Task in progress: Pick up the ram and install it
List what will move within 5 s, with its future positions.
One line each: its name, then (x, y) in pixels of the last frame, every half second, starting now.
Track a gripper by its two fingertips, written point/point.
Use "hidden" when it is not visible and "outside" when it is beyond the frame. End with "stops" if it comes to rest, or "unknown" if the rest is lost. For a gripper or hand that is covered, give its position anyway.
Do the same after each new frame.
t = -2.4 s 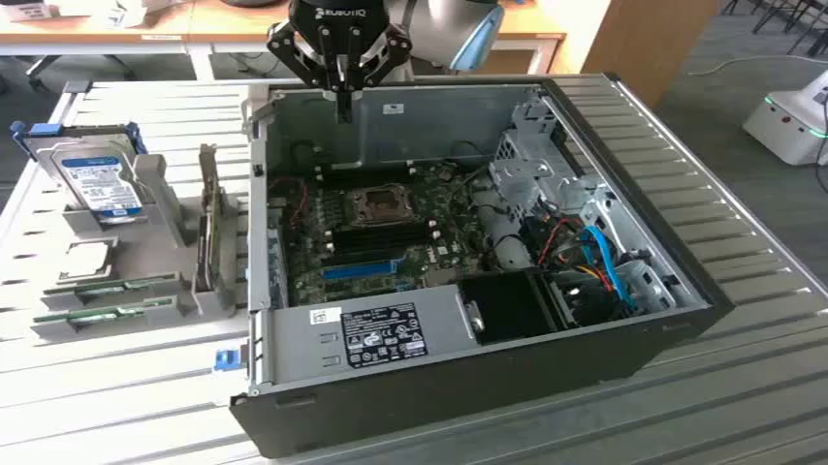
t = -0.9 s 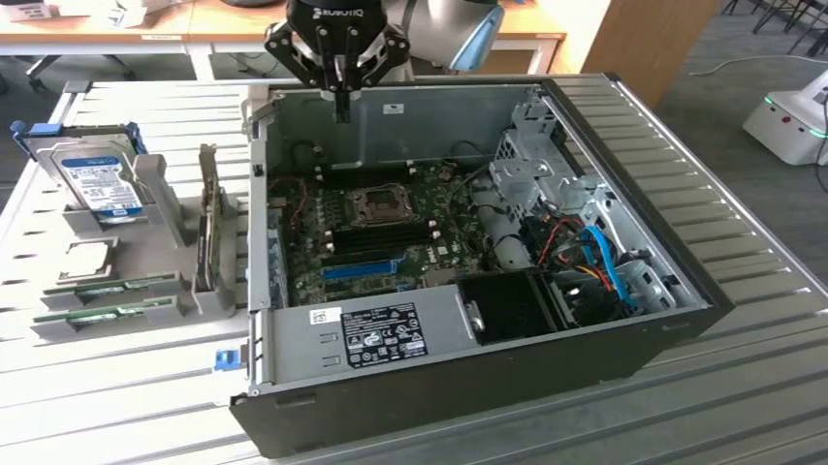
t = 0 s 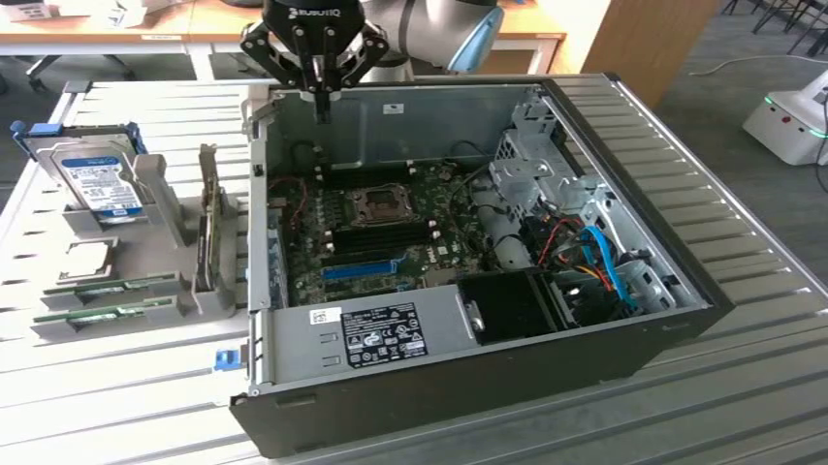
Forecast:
gripper: (321, 123)/(327, 123) (309, 124)/(315, 124) (298, 124)/(305, 124) (287, 125)/(295, 125) (281, 125)/(289, 125) (278, 125)/(286, 125) (277, 125)/(285, 125) (273, 126)/(281, 126) (270, 127)/(278, 127) stops

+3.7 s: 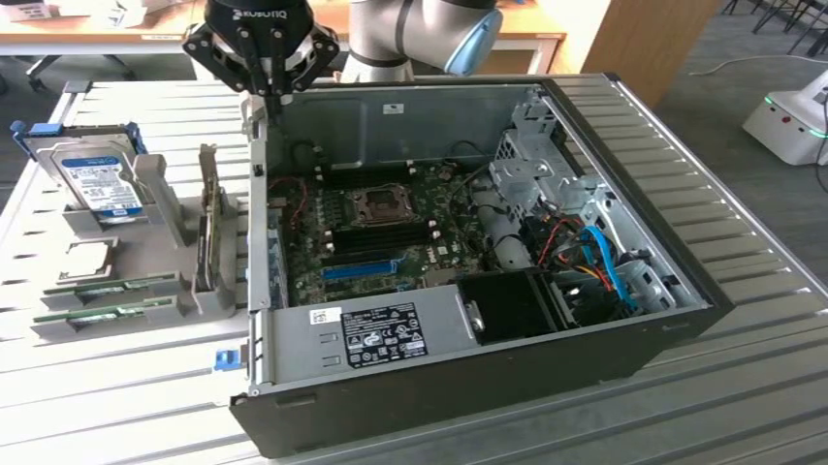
gripper: (272, 127)/(279, 127) (269, 127)/(277, 127) (267, 127)/(275, 127) (264, 127)/(272, 127) (262, 127)/(270, 127) (256, 127)/(264, 127) (250, 127)/(257, 127) (243, 128)/(251, 128) (236, 128)/(244, 128) (228, 129)/(237, 129) (221, 129)/(229, 129)

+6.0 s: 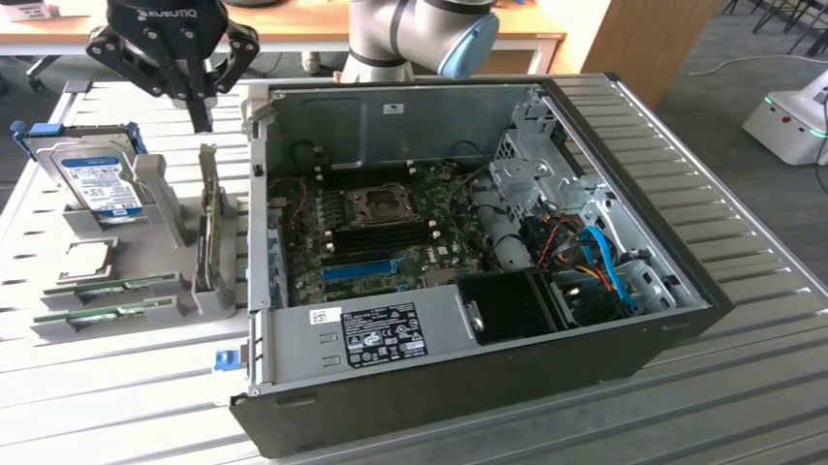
gripper: (199, 130)/(208, 130) (186, 132)/(195, 132) (176, 132)/(185, 132) (165, 133)/(174, 133) (152, 134)/(161, 134) (135, 135)/(144, 135) (122, 136)/(131, 136) (107, 137)/(117, 137) (93, 138)/(104, 138) (82, 139)/(92, 139) (71, 140)/(81, 140)

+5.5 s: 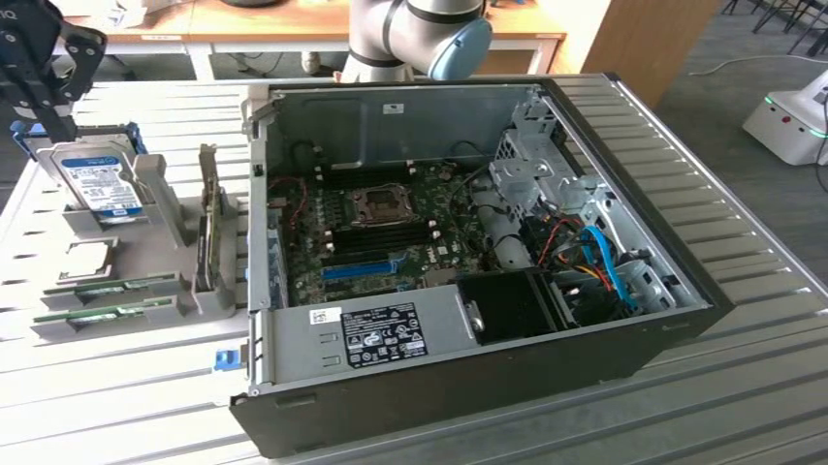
gripper: (60, 141)/(70, 141) (57, 141)/(67, 141) (54, 141)/(65, 141) (50, 141)/(60, 141) (45, 142)/(55, 142) (40, 142)/(50, 142) (39, 143)/(50, 143) (38, 144)/(49, 144) (38, 146)/(48, 146) stops

